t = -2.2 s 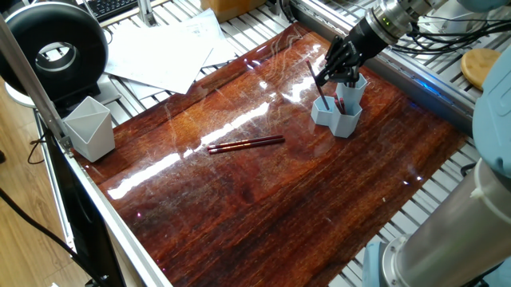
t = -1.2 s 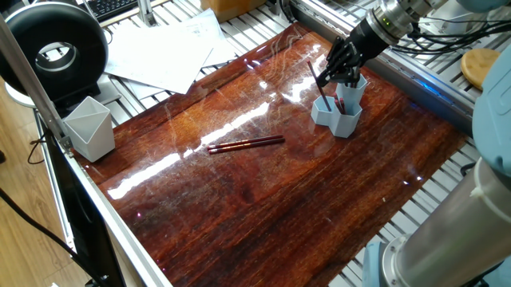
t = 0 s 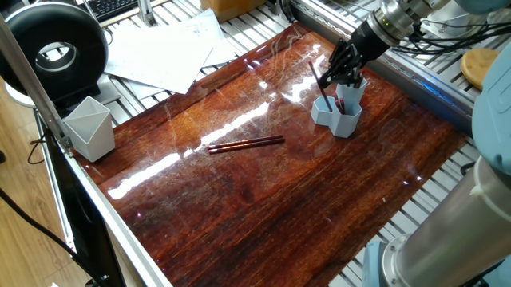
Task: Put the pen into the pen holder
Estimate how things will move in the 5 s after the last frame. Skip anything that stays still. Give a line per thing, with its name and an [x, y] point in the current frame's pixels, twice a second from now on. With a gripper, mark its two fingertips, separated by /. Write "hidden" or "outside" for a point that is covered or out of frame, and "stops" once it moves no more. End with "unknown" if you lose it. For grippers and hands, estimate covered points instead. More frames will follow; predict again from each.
red pencil: [321, 87] [324, 91] [326, 95] [328, 98] [314, 88] [303, 77] [304, 71] stops
gripper: [320, 87]/[320, 84] [322, 89]/[322, 85] [323, 90]/[322, 84] [324, 90]/[323, 84] [324, 90]/[323, 84] [328, 87]/[328, 81] [323, 74]/[323, 74] [324, 65]/[324, 65] [336, 58]/[336, 58] [342, 57]/[342, 56] [330, 57]/[330, 57]

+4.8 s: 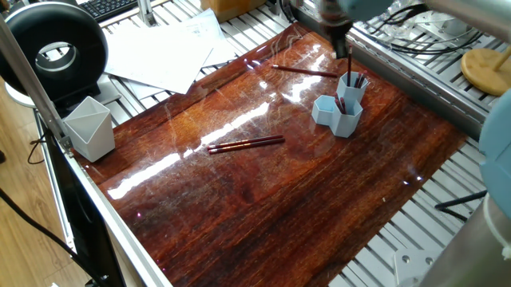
gripper: [338, 56]/[338, 56] [315, 59]/[315, 59] [320, 66]/[320, 65] [320, 75]/[320, 74] [314, 62]/[314, 62] [329, 66]/[329, 66] [334, 66]/[334, 66] [325, 57]/[325, 57] [330, 57]/[330, 57] [338, 57]/[339, 53] [327, 61]/[328, 56]

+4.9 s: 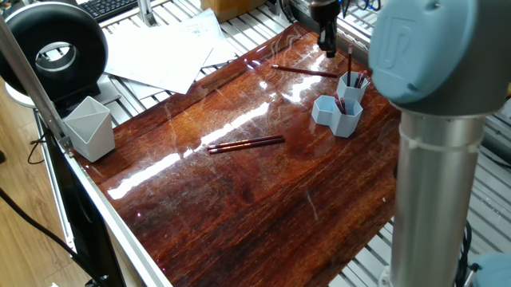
gripper: [329, 60]/[330, 55] [324, 63]/[325, 61] [337, 60]/[337, 59] [340, 61]/[342, 56] [334, 70]/[337, 62] [327, 76]/[330, 69] [331, 71]/[331, 70] [333, 68]/[333, 68] [328, 68]/[329, 65] [307, 66]/[308, 62] [295, 69]/[296, 63]

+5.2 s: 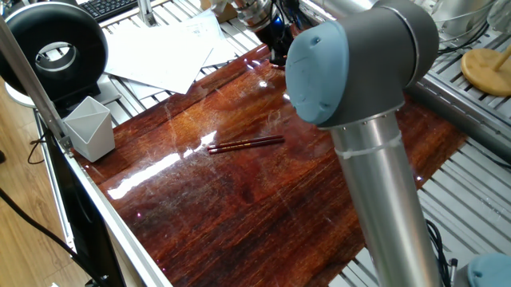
red pencil: [304, 71] [304, 70] [303, 67] [303, 65] [312, 52] [323, 45] [315, 51] [312, 48] [320, 31] [324, 22] [331, 14]
gripper: [294, 70]/[295, 63] [294, 71]/[295, 64] [295, 69]/[295, 69] [295, 65]/[295, 64] [305, 51]/[305, 51] [316, 44]/[316, 44] [306, 47]/[306, 47] [299, 43]/[299, 42] [306, 23]/[306, 23] [314, 17]/[314, 17] [312, 13]/[313, 12]

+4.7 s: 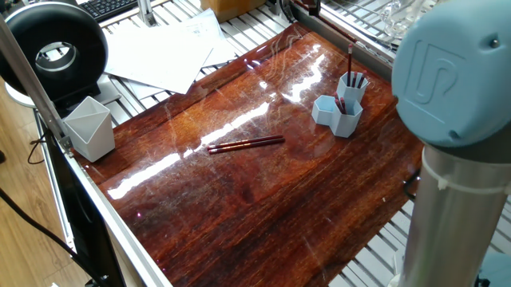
red pencil: [325, 21] [335, 10] [344, 1] [347, 0] [341, 0] [340, 1] [344, 0] [347, 2] [350, 14] [347, 24] [344, 33]
gripper: [314, 15]/[314, 15] [316, 3]/[316, 3] outside outside outside outside outside outside [347, 3]/[347, 3] [347, 17]/[347, 17] [342, 27]/[342, 27]

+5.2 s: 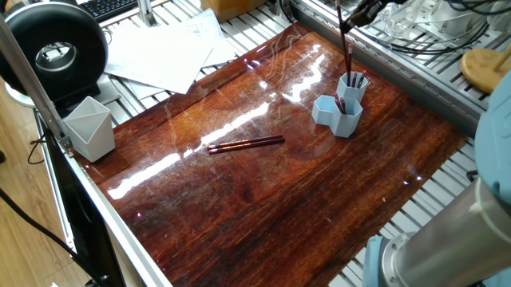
red pencil: [343, 37] [343, 42] [342, 46] [342, 49] [344, 79] stops
gripper: [342, 30]/[342, 30] [341, 38]/[341, 38] [341, 42]/[341, 42] [341, 48]/[342, 48] [345, 58]/[350, 52] [356, 62]/[360, 56] [379, 56]/[379, 55] [393, 49]/[393, 49] [399, 42]/[399, 42] [391, 48]/[391, 48] [366, 62]/[366, 61]

